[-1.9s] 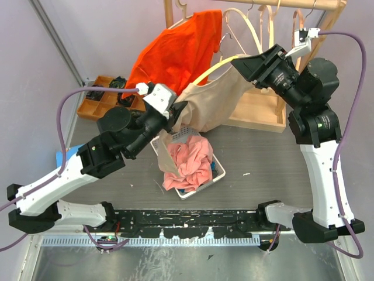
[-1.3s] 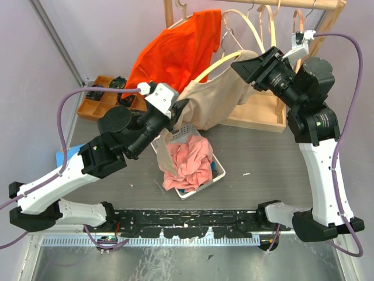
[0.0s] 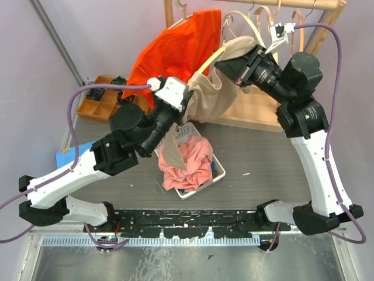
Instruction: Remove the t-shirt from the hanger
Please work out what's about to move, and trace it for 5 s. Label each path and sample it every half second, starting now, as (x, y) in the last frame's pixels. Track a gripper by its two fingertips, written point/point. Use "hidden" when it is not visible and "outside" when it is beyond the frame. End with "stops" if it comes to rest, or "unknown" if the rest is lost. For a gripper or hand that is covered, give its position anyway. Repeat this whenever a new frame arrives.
beige t-shirt: (209, 95) (210, 98) (212, 100) (212, 105) (213, 106) (212, 105) (210, 102) (209, 101) (210, 102) (210, 102) (207, 105)
yellow hanger: (219, 66) (220, 68) (221, 71) (221, 75) (222, 77) (220, 75) stops
robot's left gripper: (189, 88)/(192, 89) (191, 89)/(194, 90) (188, 93)/(191, 95) (187, 96)/(189, 98) (188, 97)/(190, 99) (190, 96)/(192, 98) (169, 95)/(177, 101) (160, 109)/(166, 113) (140, 100)/(152, 106) (157, 110)/(159, 111) (133, 116)/(133, 116)
robot's right gripper: (216, 64)/(216, 64) (221, 67)/(225, 66) (226, 58)/(231, 58) (227, 53)/(232, 52) (224, 53)/(229, 52) (226, 51)/(227, 51) (229, 52)/(230, 52) (231, 49)/(232, 49) (235, 49)/(236, 49) stops

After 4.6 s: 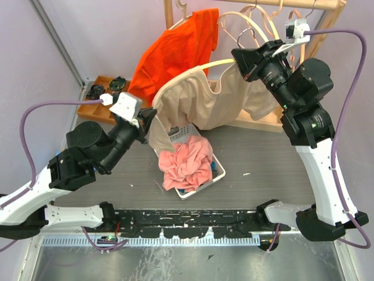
beige t-shirt: (210, 102) (205, 106) (201, 110) (202, 111) (204, 112) (206, 117) (210, 119) (210, 122) (209, 126) (209, 129) (209, 129)
yellow hanger: (220, 76) (219, 75) (218, 74) (218, 75) (216, 75) (213, 74) (215, 78) (216, 85) (216, 91) (217, 98) (217, 100)
robot's left gripper: (155, 109)/(155, 109) (120, 123)/(120, 123) (123, 121)/(137, 126) (151, 109)/(157, 112) (145, 125)/(145, 125) (142, 122)/(159, 131) (131, 97)/(156, 115) (157, 93)/(181, 114) (171, 97)/(193, 118) (174, 103)/(193, 121) (176, 108)/(191, 122)
robot's right gripper: (234, 50)/(235, 50) (236, 50)/(237, 49) (235, 49)/(236, 49) (235, 50)/(236, 49) (232, 51)/(233, 51) (232, 49)/(233, 49) (232, 52)/(233, 52) (228, 57)/(228, 57) (224, 65)/(225, 64) (223, 70)/(223, 69) (222, 73)/(223, 72)

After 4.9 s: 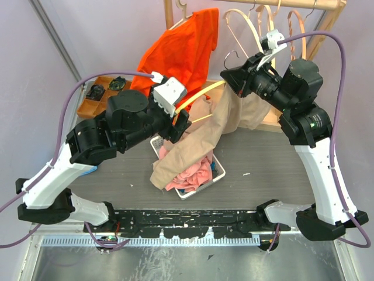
beige t-shirt: (209, 129) (209, 131) (208, 131) (208, 131) (207, 131) (206, 131) (202, 130) (196, 127) (197, 125) (197, 123) (196, 121)
yellow hanger: (217, 100) (217, 101) (216, 102) (216, 102) (216, 103) (215, 104) (202, 102) (186, 98) (192, 94) (193, 91) (193, 88)
robot's left gripper: (175, 107)/(191, 122) (182, 113)/(193, 123) (179, 107)/(188, 115) (184, 109)/(188, 112) (190, 110)/(192, 112) (189, 111)/(191, 112) (172, 113)/(173, 114) (156, 113)/(157, 114) (165, 107)/(167, 109) (167, 103)/(169, 104) (168, 102)/(170, 103)
robot's right gripper: (222, 72)/(223, 72) (221, 75)/(222, 74) (221, 75)/(222, 75) (221, 75)/(222, 75) (221, 75)/(222, 75) (218, 74)/(225, 71) (214, 74)/(223, 70) (223, 69)/(234, 66) (207, 80)/(215, 77) (206, 82)/(215, 79) (203, 82)/(205, 82)

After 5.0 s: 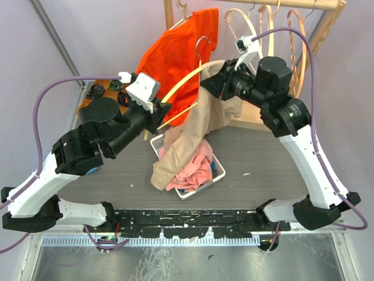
beige t-shirt: (196, 121) (197, 121) (200, 121) (201, 123) (196, 132) (195, 134) (196, 136) stops
yellow hanger: (193, 88) (177, 86) (162, 83) (161, 78) (175, 65) (189, 52) (204, 38) (212, 33) (215, 32) (216, 30) (211, 30)
robot's left gripper: (168, 102)/(170, 103) (148, 107)/(150, 108) (129, 108)/(131, 109) (127, 104)/(128, 106) (143, 87)/(146, 88) (168, 65)/(170, 65) (186, 53)/(188, 54) (194, 49)/(196, 50) (197, 46)/(198, 47) (192, 48)/(204, 52) (171, 58)/(196, 66)
robot's right gripper: (202, 83)/(204, 82) (216, 77)/(217, 77) (226, 75)/(226, 75) (225, 76)/(226, 77) (213, 90)/(214, 90) (222, 97)/(223, 97) (225, 99)/(225, 99) (226, 102)/(226, 102) (231, 103)/(231, 103) (233, 102)/(234, 102) (234, 100)/(234, 100)

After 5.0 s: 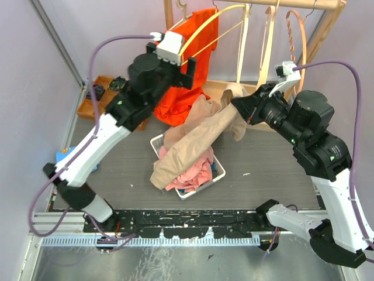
beige t-shirt: (198, 136) (204, 124) (210, 103) (220, 97) (230, 92) (239, 87) (232, 79) (211, 75) (195, 108) (189, 135) (186, 147)
robot's left gripper: (170, 57)/(195, 66) (178, 73)/(198, 90) (197, 85)/(214, 104) (206, 84)/(224, 105) (226, 89)/(244, 109) (236, 81)/(247, 89) (240, 77)/(240, 77) (199, 55)/(199, 55) (188, 99)/(188, 99) (183, 126)/(183, 126) (181, 133)/(181, 133)
robot's right gripper: (234, 100)/(234, 100) (227, 80)/(228, 80) (224, 42)/(225, 42) (226, 24)/(227, 23) (228, 20)/(229, 19) (237, 16)/(238, 16) (258, 13)/(259, 13) (254, 46)/(254, 46) (237, 82)/(238, 81) (227, 104)/(227, 103) (215, 118)/(215, 118)

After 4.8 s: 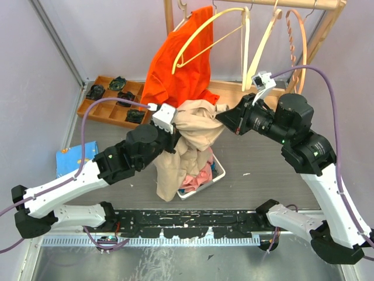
beige t-shirt: (187, 145) (184, 154) (183, 162) (184, 166) (183, 166) (182, 166) (179, 170) (180, 169) (182, 167) stops
robot's left gripper: (181, 130)/(181, 130) (180, 141)/(180, 141) (182, 150)/(182, 150) (187, 156)/(187, 156) (176, 153)/(190, 156) (158, 146)/(175, 150) (140, 125)/(163, 130) (132, 113)/(157, 117) (139, 90)/(167, 96) (131, 59)/(159, 61) (140, 49)/(164, 51)
robot's right gripper: (218, 116)/(218, 115) (210, 122)/(211, 121) (204, 132)/(205, 132) (200, 140)/(200, 140) (202, 141)/(203, 141) (194, 144)/(195, 144) (190, 161)/(191, 161) (189, 160)/(195, 158) (196, 143)/(204, 141) (201, 123)/(210, 120) (210, 117)/(218, 114)

